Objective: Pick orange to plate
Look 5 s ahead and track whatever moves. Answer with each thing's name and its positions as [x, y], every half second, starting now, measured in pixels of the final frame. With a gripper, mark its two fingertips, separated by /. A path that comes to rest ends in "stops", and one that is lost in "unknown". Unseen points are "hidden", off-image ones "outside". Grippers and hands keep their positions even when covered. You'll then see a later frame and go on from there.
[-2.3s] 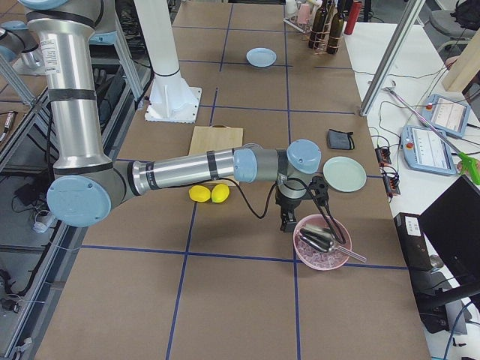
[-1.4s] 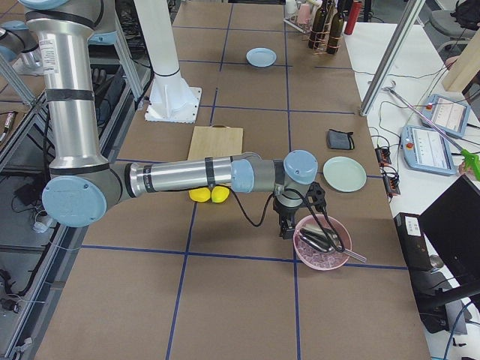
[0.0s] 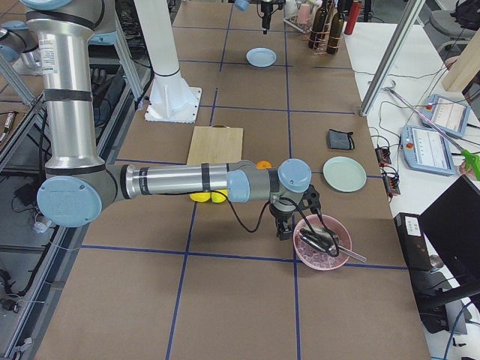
light blue plate: [261, 57] [261, 57] [261, 58] [262, 58] [264, 67] [268, 79] [268, 89] [265, 98] [262, 107] stops
robot's left gripper: [264, 34]/[262, 38] [263, 44]/[261, 50] [263, 47]/[261, 53] [262, 53]/[262, 55] [262, 55]/[262, 55] [267, 62]/[267, 62] [261, 94]/[261, 94] [258, 98]/[258, 98] [257, 97]/[258, 98] [257, 91]/[259, 94] [258, 90]/[260, 92]
robot's right gripper: [273, 210]/[279, 234] [272, 210]/[278, 234] [271, 211]/[278, 235] [270, 211]/[277, 235] [270, 211]/[277, 235] [273, 208]/[280, 231] [273, 205]/[281, 228] [273, 203]/[281, 225] [276, 195]/[282, 217] [276, 170]/[279, 190] [268, 157]/[270, 175]

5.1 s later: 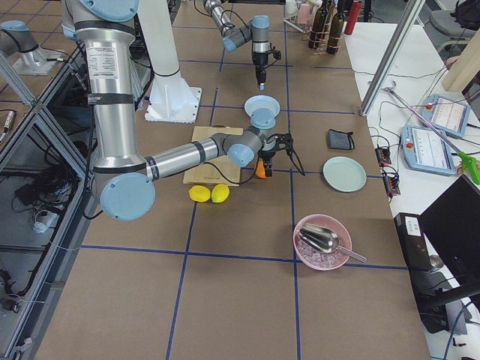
orange: [263, 169] [263, 169] [263, 169] [263, 169] [264, 161] [266, 138] [268, 105] [266, 104] stops
robot's left gripper: [258, 90]/[260, 92] [258, 90]/[260, 92] [258, 90]/[259, 92] [258, 89]/[260, 92] [257, 89]/[259, 91] [256, 85]/[258, 88] [259, 73]/[261, 75] [260, 63]/[264, 66] stops
robot's right gripper: [267, 158]/[268, 175] [262, 161]/[264, 177] [261, 161]/[264, 176] [262, 163]/[264, 179] [264, 166]/[266, 178] [266, 139]/[267, 152] [270, 103]/[267, 113] [270, 100]/[267, 111] [266, 102]/[262, 112] stops

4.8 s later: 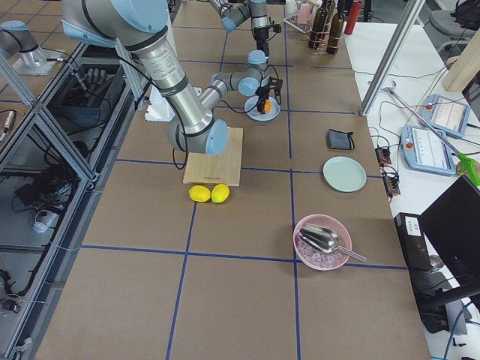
robot's left gripper: [260, 64]/[264, 66] [260, 64]/[264, 66] [260, 62]/[263, 65] [265, 52]/[264, 57] [274, 25]/[271, 31] outside/[274, 3] outside outside outside stops
robot's right gripper: [266, 103]/[263, 114] [267, 93]/[263, 106] [268, 79]/[264, 93] [275, 102]/[272, 117] [284, 136]/[286, 152] [294, 175]/[300, 195] [288, 194]/[298, 217] [287, 195]/[296, 219] [284, 199]/[292, 222] [283, 200]/[291, 224] [280, 203]/[287, 228]

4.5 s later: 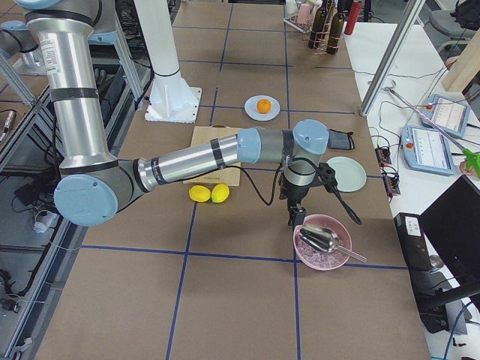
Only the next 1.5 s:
robot's right gripper: [283, 200]/[291, 224] [280, 204]/[287, 228] [281, 212]/[287, 237] [283, 211]/[289, 235]

